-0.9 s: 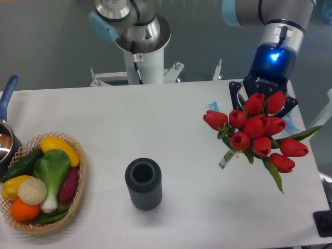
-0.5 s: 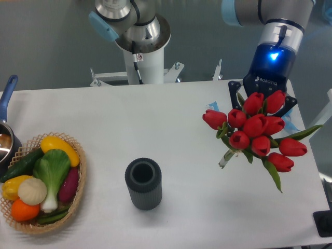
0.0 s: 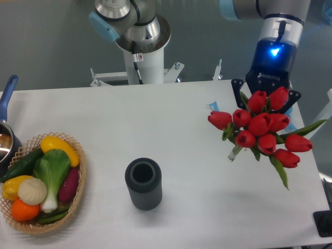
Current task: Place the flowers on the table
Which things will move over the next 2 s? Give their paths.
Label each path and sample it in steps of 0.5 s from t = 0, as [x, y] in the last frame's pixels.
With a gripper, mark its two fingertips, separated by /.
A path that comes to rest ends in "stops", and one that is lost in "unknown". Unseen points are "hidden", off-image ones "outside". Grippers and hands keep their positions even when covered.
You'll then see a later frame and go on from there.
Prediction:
red tulip bouquet: [263, 129] [262, 145] [234, 169] [220, 186] [217, 189]
gripper: [259, 134]/[245, 131] [269, 136]/[255, 134] [249, 152]/[239, 148] [230, 176]/[223, 170] [264, 186]/[237, 169]

